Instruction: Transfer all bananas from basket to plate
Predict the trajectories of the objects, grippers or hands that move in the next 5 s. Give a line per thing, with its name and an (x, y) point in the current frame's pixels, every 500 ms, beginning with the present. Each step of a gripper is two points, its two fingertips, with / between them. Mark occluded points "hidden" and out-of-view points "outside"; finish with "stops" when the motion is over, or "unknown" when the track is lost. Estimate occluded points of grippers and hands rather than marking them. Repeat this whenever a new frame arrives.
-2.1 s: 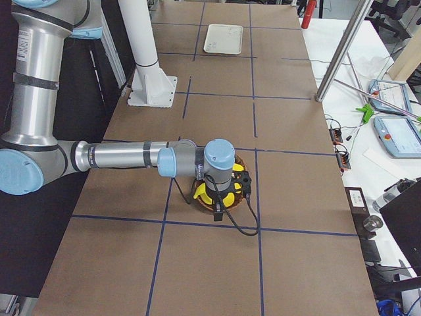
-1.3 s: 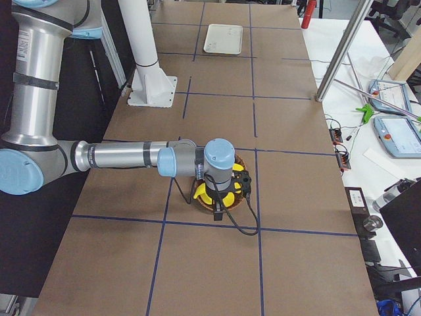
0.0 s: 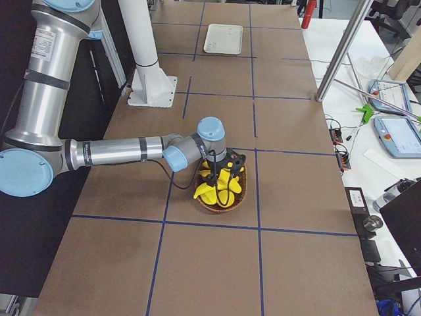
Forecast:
short yellow banana: (230, 180) (230, 180) (231, 174) (236, 156) (241, 137) (242, 117) (242, 99) (241, 82) (234, 67) (232, 60) (231, 56)
robot's left gripper: outside/(224, 0) outside/(224, 0) outside/(224, 0) outside/(225, 0) outside (241, 3)/(239, 7) (237, 20)/(237, 21) (229, 34)/(236, 34) (231, 45)/(241, 45) (233, 53)/(245, 53) (229, 58)/(241, 59)
robot's right gripper: (225, 168)/(216, 184) (223, 166)/(214, 180) (220, 169)/(217, 175) (226, 158)/(223, 165) (234, 135)/(235, 142) (233, 113)/(234, 120) (233, 92)/(233, 99) (230, 76)/(231, 83) (224, 64)/(225, 71) (221, 56)/(222, 63) (220, 53)/(221, 60)

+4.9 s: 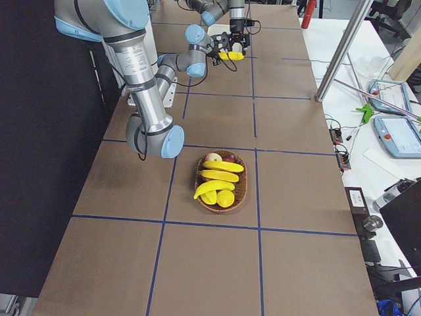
short yellow banana: (231, 56) (231, 55) (231, 54) (231, 47) (230, 39) (230, 31) stops
robot's left gripper: (230, 57)/(242, 58) (231, 60)/(239, 61) (234, 60)/(239, 60) (237, 58)/(242, 58) (238, 50)/(242, 51) (235, 39)/(238, 41) (234, 28)/(237, 30) (233, 27)/(236, 30) (234, 15)/(238, 18) stops
robot's right gripper: (220, 53)/(221, 60) (220, 53)/(221, 60) (219, 51)/(220, 60) (220, 48)/(222, 64) (229, 64)/(229, 80) (231, 85)/(233, 99) (231, 105)/(236, 118) (232, 109)/(237, 123) (225, 125)/(232, 140) (210, 154)/(219, 169) (204, 176)/(213, 192)

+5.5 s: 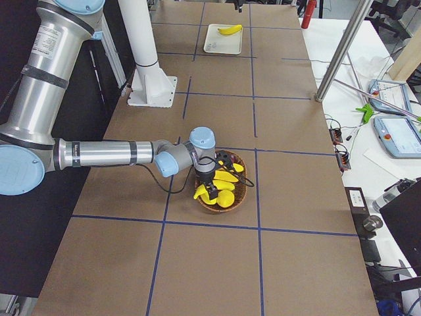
long yellow banana: (219, 175) (220, 175) (221, 176) (225, 182) (230, 175) (236, 145) (243, 115) (240, 97) (235, 80) (231, 68) (227, 63)
curved yellow banana: (214, 187) (214, 187) (215, 188) (216, 187) (218, 186) (220, 185) stops
robot's left gripper: (236, 13)/(239, 15) (236, 13)/(239, 15) (236, 13)/(239, 15) (236, 13)/(239, 15) (236, 13)/(239, 15) (238, 13)/(240, 15) (240, 21)/(241, 20) (242, 30)/(245, 29) (237, 46)/(245, 43) (231, 55)/(240, 51) (226, 63)/(235, 60)
robot's right gripper: (203, 183)/(212, 198) (203, 183)/(212, 197) (204, 189)/(210, 197) (207, 188)/(211, 194) (217, 184)/(221, 190) (233, 150)/(236, 157) (233, 115)/(234, 122) (227, 95)/(228, 102) (223, 75)/(223, 81) (217, 64)/(217, 70) (212, 59)/(213, 66)

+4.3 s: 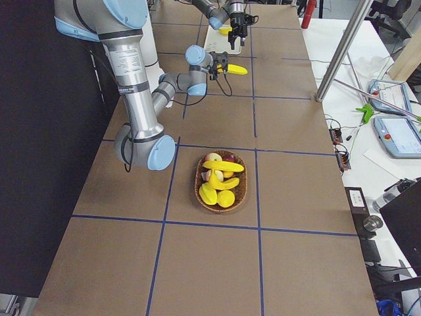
long yellow banana: (232, 69) (228, 65) (226, 62) (225, 62) (225, 61) (225, 61) (225, 61) (227, 55) (230, 45) (233, 35) (232, 35)
robot's left gripper: (233, 51)/(242, 48) (227, 62)/(236, 58) (224, 65)/(232, 62) (223, 65)/(231, 63) (223, 67)/(229, 65) (224, 67)/(227, 66) (224, 67)/(227, 66) (229, 65)/(232, 64) (238, 53)/(241, 53) (236, 39)/(238, 40) (235, 33)/(237, 34)
robot's right gripper: (219, 66)/(219, 73) (213, 60)/(214, 67) (212, 59)/(212, 65) (211, 59)/(212, 65) (211, 59)/(211, 65) (211, 59)/(211, 65) (211, 54)/(211, 68) (215, 57)/(215, 73) (224, 74)/(224, 90) (228, 88)/(229, 103) (228, 89)/(229, 104)

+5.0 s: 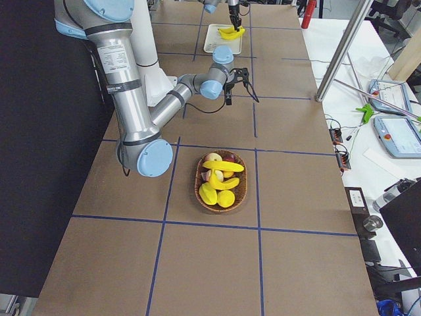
curved yellow banana: (222, 183) (222, 183) (222, 183) (222, 183) (222, 183) (222, 183) (223, 183) (225, 182) (226, 181) (226, 180) (229, 175)
robot's left gripper: (235, 33)/(237, 34) (236, 24)/(239, 26) (237, 20)/(241, 22) stops
robot's right gripper: (228, 89)/(229, 104) (230, 95)/(231, 110) (226, 126)/(230, 142) (220, 150)/(227, 167) (220, 163)/(226, 180) (218, 170)/(222, 187) (215, 177)/(219, 191) (214, 179)/(217, 190) stops

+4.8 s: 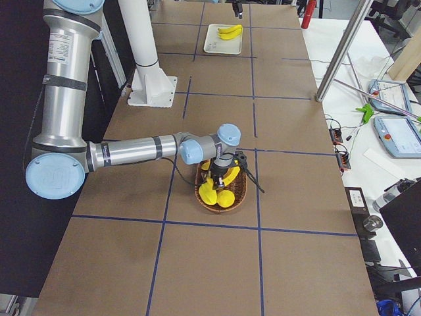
curved yellow banana: (226, 179) (232, 171) (239, 163) (246, 155) (249, 130) (251, 104) (247, 94) (243, 85) (240, 79) (236, 73) (233, 70)
robot's left gripper: (236, 20)/(240, 21) (236, 20)/(240, 22) (236, 20)/(240, 22) (236, 20)/(240, 22) (236, 23)/(240, 24) (239, 29)/(245, 29) (241, 37)/(248, 39) (237, 49)/(246, 53) (240, 58)/(252, 62) (239, 63)/(250, 68) (235, 66)/(246, 72)
robot's right gripper: (212, 180)/(215, 188) (215, 180)/(218, 188) (222, 178)/(224, 186) (236, 156)/(238, 163) (243, 127)/(244, 134) (240, 103)/(240, 109) (237, 93)/(236, 98) (232, 83)/(231, 88) (225, 75)/(224, 80) (223, 71)/(222, 75) (223, 70)/(222, 74)

